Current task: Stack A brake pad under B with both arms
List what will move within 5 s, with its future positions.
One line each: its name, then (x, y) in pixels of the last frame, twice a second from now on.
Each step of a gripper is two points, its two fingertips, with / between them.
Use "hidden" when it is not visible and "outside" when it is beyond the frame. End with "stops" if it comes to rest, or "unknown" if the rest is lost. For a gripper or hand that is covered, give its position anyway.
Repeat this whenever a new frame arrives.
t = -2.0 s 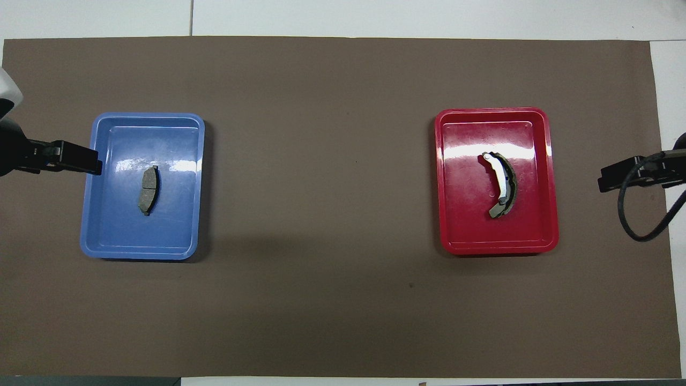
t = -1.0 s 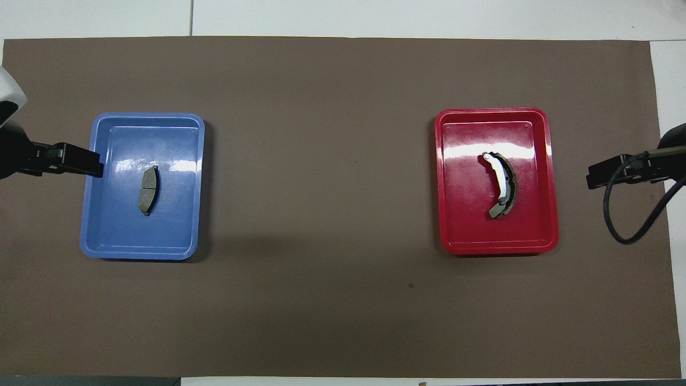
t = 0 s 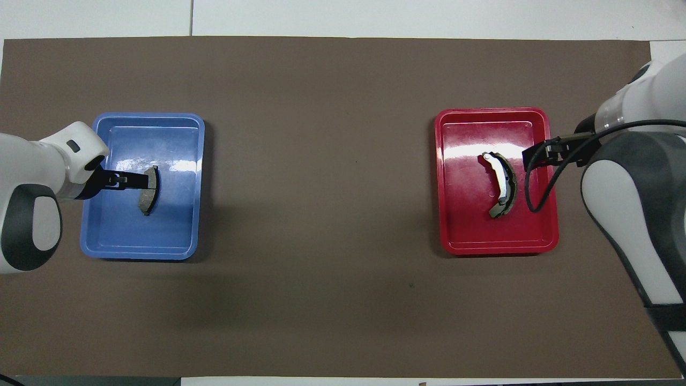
small grey brake pad: (149, 190) (149, 190) (149, 190) (146, 187) (163, 180) (217, 173) (247, 168) hidden hidden hidden hidden
curved brake shoe with white rib: (501, 184) (501, 184) (501, 184) (501, 184) (500, 185) (499, 185) (500, 182) (503, 174) stops
robot's left gripper: (141, 181)/(98, 180) (162, 189)/(124, 189) (166, 193)/(135, 192) (156, 193)/(139, 192) (137, 170)/(119, 170) (197, 150)/(177, 152) (294, 180)/(274, 183) (327, 180)/(309, 184) (349, 193)/(333, 196) stops
robot's right gripper: (580, 161)/(531, 166) (543, 166)/(501, 170) (527, 173)/(491, 177) (519, 180)/(490, 185) (516, 181)/(493, 186) (513, 183)/(494, 188) (513, 179)/(497, 182) (516, 169)/(500, 173) stops

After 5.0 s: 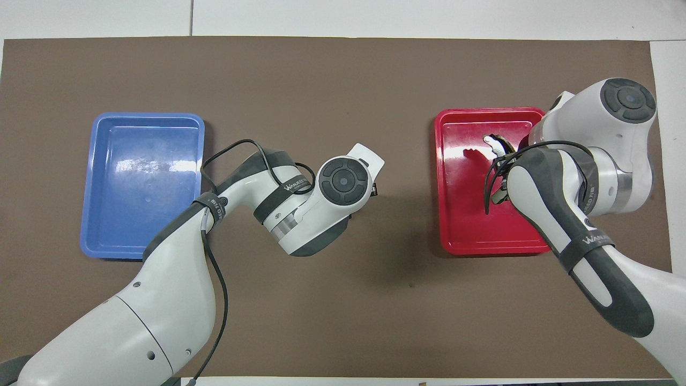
curved brake shoe with white rib: (505, 169) (502, 168) (477, 167) (420, 168) (373, 181) (358, 188) (348, 193) stops
robot's left gripper: (352, 193)/(335, 196) (353, 164)/(319, 172) (317, 149)/(274, 158) (216, 146)/(162, 150) (96, 148)/(37, 151) (89, 162)/(27, 163) (83, 164)/(22, 168) stops
robot's right gripper: (517, 167)/(500, 171) (516, 167)/(499, 171) (493, 161)/(475, 165) (429, 169)/(411, 171) (383, 183)/(366, 186) (372, 187)/(355, 190) (362, 191)/(346, 195) stops

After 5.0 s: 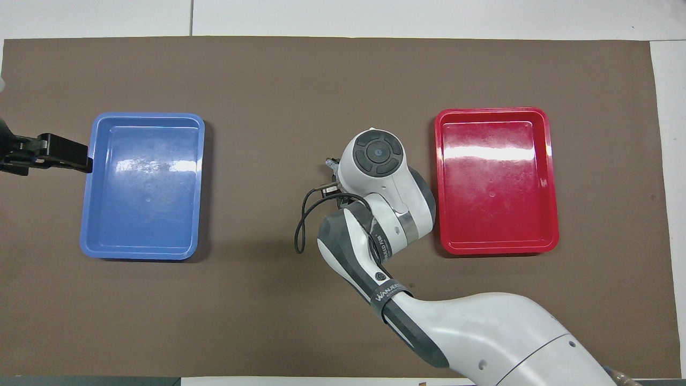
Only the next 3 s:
robot's right gripper: (358, 190)/(342, 193) (359, 193)/(343, 197) (362, 195)/(336, 201) (380, 175)/(341, 182) (488, 157)/(440, 158) (595, 175)/(540, 171) (648, 195)/(591, 191)

